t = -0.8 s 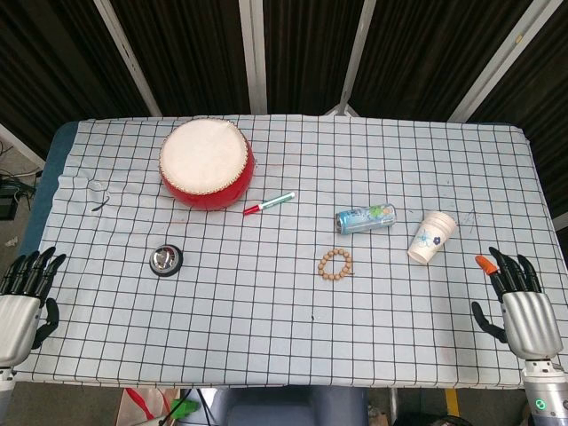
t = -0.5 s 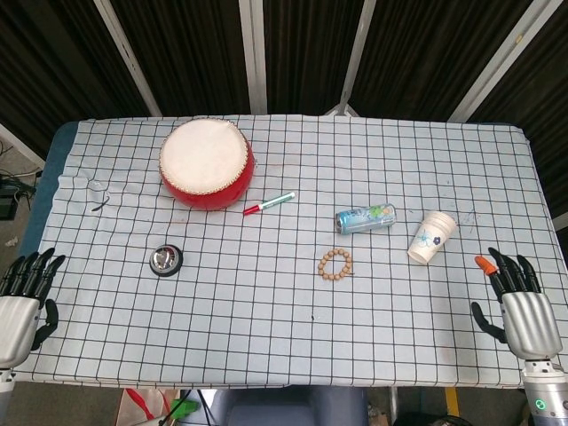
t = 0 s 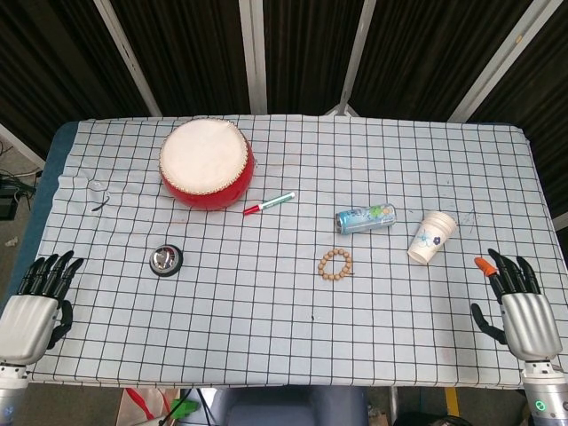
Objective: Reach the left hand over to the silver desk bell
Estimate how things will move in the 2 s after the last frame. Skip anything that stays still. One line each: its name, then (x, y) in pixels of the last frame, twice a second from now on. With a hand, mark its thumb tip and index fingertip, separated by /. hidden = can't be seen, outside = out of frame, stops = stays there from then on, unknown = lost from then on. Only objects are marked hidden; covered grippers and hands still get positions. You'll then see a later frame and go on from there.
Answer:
left robot hand: (67, 302)/(83, 259) (90, 289)/(107, 251) (135, 266)/(152, 235) (163, 265)/(179, 236) (168, 265)/(184, 236)

